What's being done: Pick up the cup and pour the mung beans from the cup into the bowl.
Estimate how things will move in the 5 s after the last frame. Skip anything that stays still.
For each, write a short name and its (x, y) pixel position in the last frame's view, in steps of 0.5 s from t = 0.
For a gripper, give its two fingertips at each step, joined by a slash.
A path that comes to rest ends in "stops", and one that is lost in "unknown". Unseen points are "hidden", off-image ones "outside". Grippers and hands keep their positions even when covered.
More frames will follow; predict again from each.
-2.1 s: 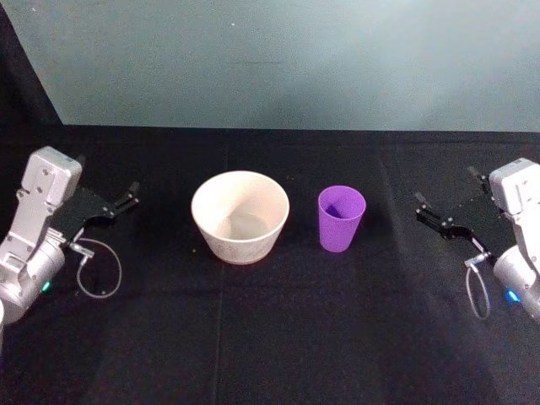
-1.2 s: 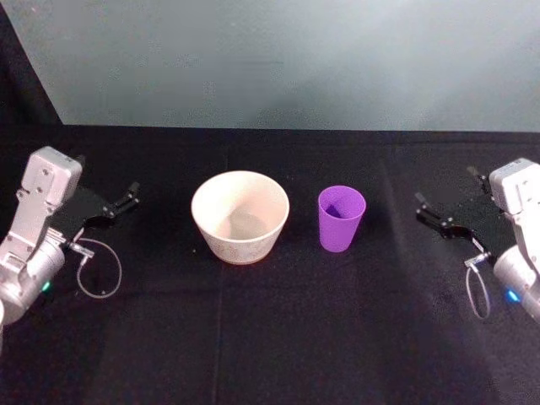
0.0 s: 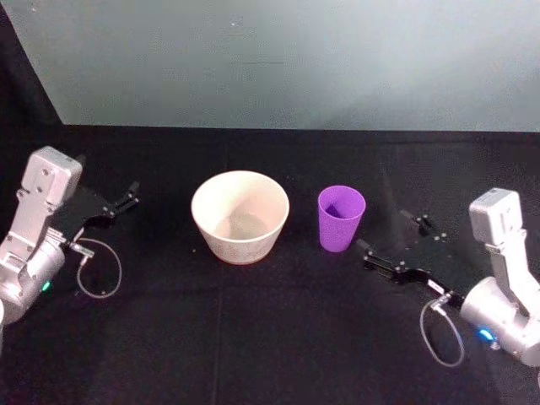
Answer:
purple plastic cup: (341, 218) (341, 218) (341, 218) (342, 215) (343, 209) (348, 181) (347, 174) stops
robot's right gripper: (359, 244)/(400, 215) (331, 233)/(370, 205) (317, 225)/(357, 198) (312, 220)/(350, 195) (317, 207)/(346, 187) (324, 169)/(355, 149) stops

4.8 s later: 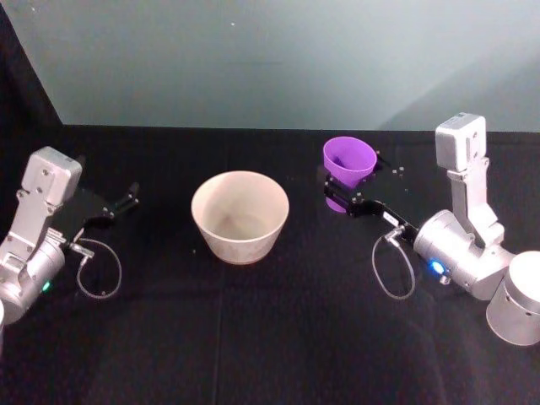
purple plastic cup: (347, 173) (347, 173) (347, 173) (347, 173) (347, 173) (342, 172) (330, 168) (317, 165) (305, 165) (292, 165) (280, 165)
robot's right gripper: (322, 169)/(354, 150) (322, 169)/(354, 150) (322, 169)/(354, 150) (322, 169)/(354, 150) (322, 169)/(354, 150) (322, 169)/(354, 150) (314, 172)/(345, 146) (295, 173)/(322, 141) (275, 176)/(294, 139) (264, 176)/(273, 136) (263, 180)/(263, 141)

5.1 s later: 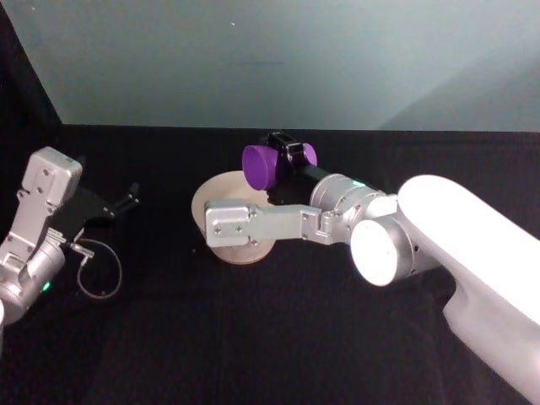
green mung beans: hidden (261, 183) (260, 184) (258, 185) (255, 189) (252, 199) (249, 208) (246, 213) (244, 217) stops
robot's right gripper: (262, 182)/(261, 143) (260, 187)/(254, 150) (260, 189)/(252, 153) (260, 188)/(250, 152) (260, 187)/(249, 152) stops

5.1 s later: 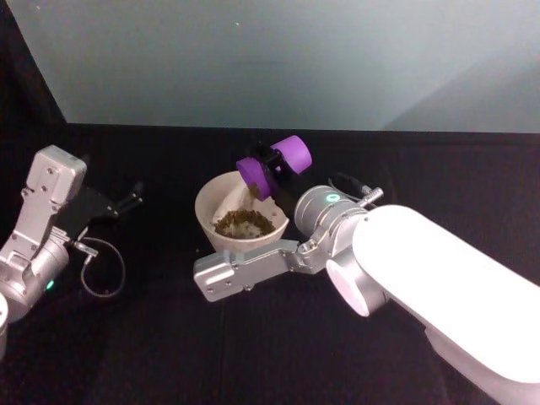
purple plastic cup: (273, 167) (273, 166) (271, 166) (264, 167) (263, 160) (273, 141) (288, 136) (298, 144) (304, 143) (321, 149) (336, 169)
robot's right gripper: (263, 186)/(246, 154) (264, 187)/(245, 156) (265, 183)/(240, 158) (265, 182)/(232, 166) (256, 179)/(229, 156) (262, 155)/(259, 115) (277, 155)/(285, 113) (281, 161)/(291, 119) (283, 158)/(293, 117) (307, 163)/(327, 125) (317, 173)/(346, 149)

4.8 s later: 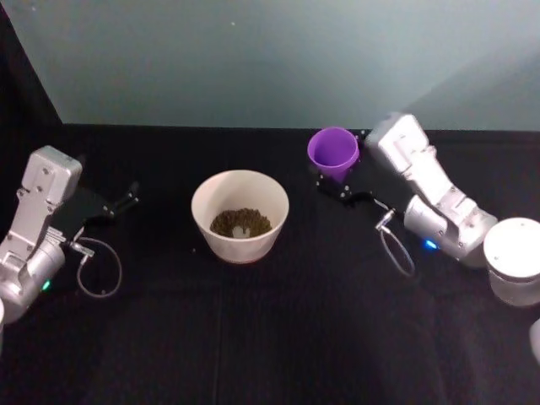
purple plastic cup: (333, 160) (340, 182) (334, 197) (332, 206) (333, 212) stops
robot's right gripper: (314, 169)/(342, 139) (316, 182)/(344, 161) (310, 197)/(338, 176) (307, 205)/(339, 181) (309, 194)/(349, 166) (319, 166)/(362, 137) (377, 139)/(426, 115) (386, 167)/(435, 144) (382, 176)/(431, 154) stops

